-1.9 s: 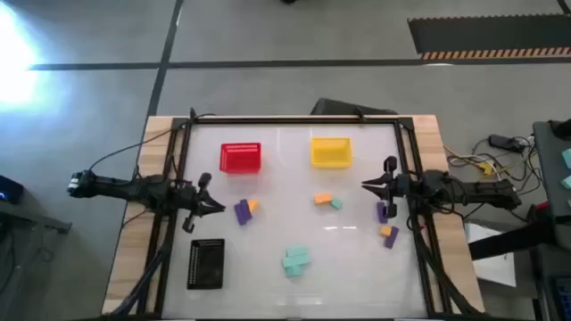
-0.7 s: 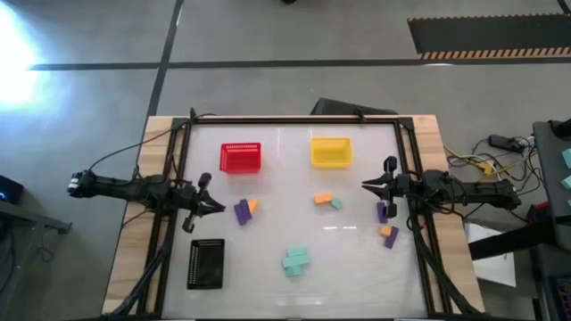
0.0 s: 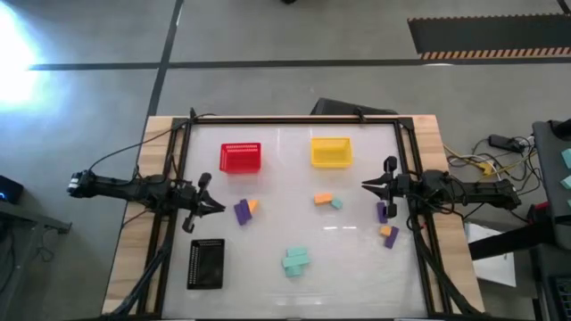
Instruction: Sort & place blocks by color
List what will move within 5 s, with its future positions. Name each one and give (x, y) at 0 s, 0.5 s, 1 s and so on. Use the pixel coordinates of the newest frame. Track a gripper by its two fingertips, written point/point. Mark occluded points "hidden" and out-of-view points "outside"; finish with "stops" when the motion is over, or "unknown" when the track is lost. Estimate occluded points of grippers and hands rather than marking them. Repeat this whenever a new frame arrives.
robot's left gripper: (225, 210)/(224, 210) (225, 210)/(224, 210) (225, 210)/(224, 210) (225, 210)/(224, 210) (225, 210)/(224, 210) (225, 210)/(224, 210) (223, 207)/(223, 207) (214, 198)/(213, 199) (211, 195)/(210, 196) (206, 175)/(206, 176) (207, 161)/(207, 162)
robot's right gripper: (360, 187)/(360, 186) (360, 187)/(360, 186) (360, 187)/(360, 186) (360, 187)/(360, 186) (360, 187)/(360, 186) (360, 187)/(360, 186) (361, 186)/(361, 184) (362, 182)/(362, 180) (363, 170)/(363, 169) (358, 168)/(358, 167) (345, 167)/(345, 166)

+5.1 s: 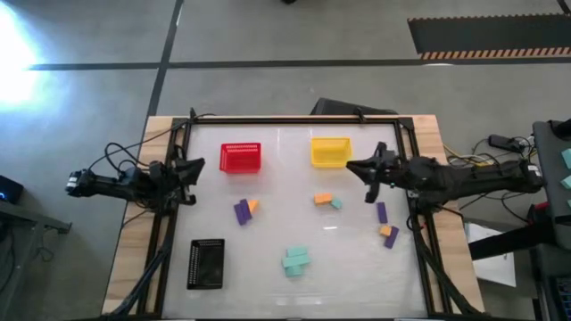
robot's right gripper: (341, 168)/(342, 166) (324, 172)/(325, 170) (316, 180)/(316, 179) (314, 187)/(314, 185) (315, 188)/(316, 180) (318, 200)/(318, 190) (320, 204)/(319, 194) (317, 201)/(317, 196) (303, 195)/(304, 189) (322, 159)/(322, 153) (325, 148)/(325, 143)

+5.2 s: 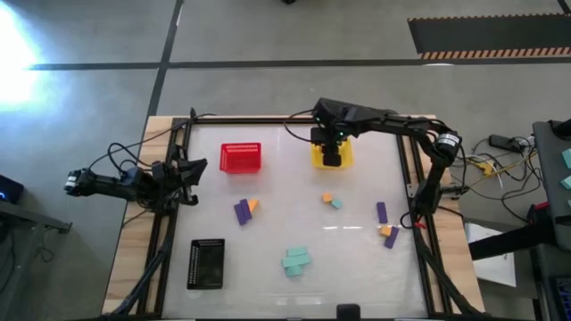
robot's left gripper: (210, 162)/(210, 163) (209, 162)/(210, 163) (215, 165)/(215, 166) (234, 168)/(234, 169) (243, 192)/(243, 192) (237, 217)/(237, 217) (241, 218)/(241, 218) (239, 216)/(239, 216) (226, 213)/(226, 213) (228, 212)/(234, 219) (228, 206)/(236, 215)
robot's right gripper: (322, 150)/(322, 144) (321, 152)/(322, 143) (318, 160)/(320, 150) (316, 186)/(317, 174) (322, 187)/(324, 175) (328, 186)/(329, 173) stops

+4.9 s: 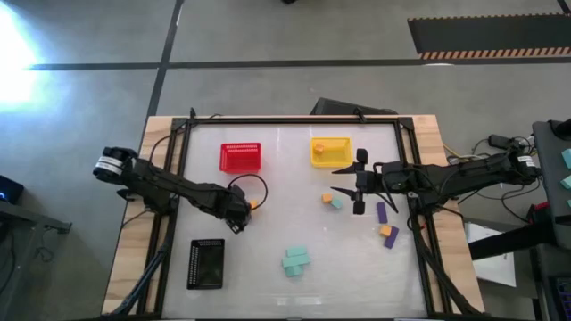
robot's left gripper: (227, 206)/(236, 216) (228, 209)/(232, 214) (229, 208)/(232, 211) (226, 214)/(230, 217) (201, 261)/(206, 262) (198, 270)/(205, 272) (200, 267)/(210, 270) (225, 240)/(233, 245) (245, 211)/(252, 217) (252, 202)/(258, 208) (248, 201)/(254, 207)

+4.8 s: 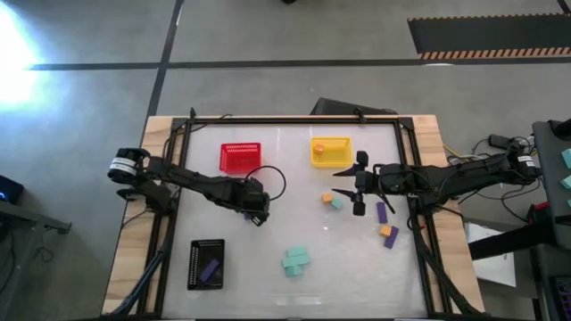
robot's left gripper: (250, 201)/(257, 207) (250, 202)/(256, 207) (253, 200)/(257, 204) (293, 194)/(295, 200) (300, 192)/(302, 199) (301, 192)/(302, 199) (300, 190)/(303, 202) (282, 184)/(286, 198) (273, 182)/(279, 194) (259, 187)/(267, 196) (246, 196)/(255, 202)
robot's right gripper: (332, 188)/(333, 176) (332, 188)/(333, 176) (332, 188)/(333, 176) (325, 195)/(324, 182) (309, 205)/(307, 191) (305, 201)/(304, 194) (305, 199)/(304, 198) (314, 174)/(314, 173) (334, 145)/(334, 144) stops

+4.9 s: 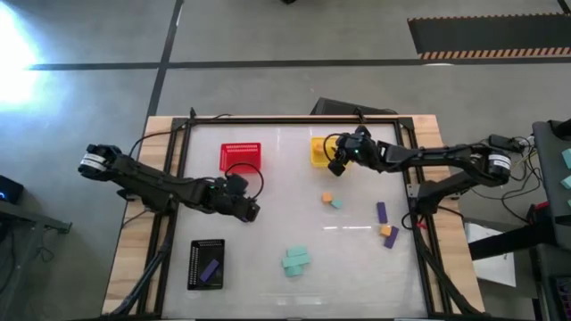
teal cube: (336, 203) (336, 203) (336, 203) (336, 203) (336, 203) hidden hidden hidden (318, 203) (303, 211) (302, 211)
robot's left gripper: (247, 193)/(256, 200) (249, 207)/(259, 213) (255, 207)/(264, 215) (257, 197)/(265, 207) (257, 194)/(265, 204) (257, 194)/(264, 204) (257, 193)/(265, 202) (265, 197)/(272, 208) (291, 202)/(293, 216) (301, 202)/(303, 217) (305, 203)/(307, 217)
robot's right gripper: (331, 147)/(335, 142) (327, 142)/(330, 137) (319, 164)/(320, 158) (332, 196)/(333, 194) (345, 206)/(348, 200) (334, 208)/(338, 198) (334, 207)/(337, 199) (340, 204)/(342, 199) (317, 207)/(317, 200) (302, 215)/(302, 207) (299, 216)/(298, 208)

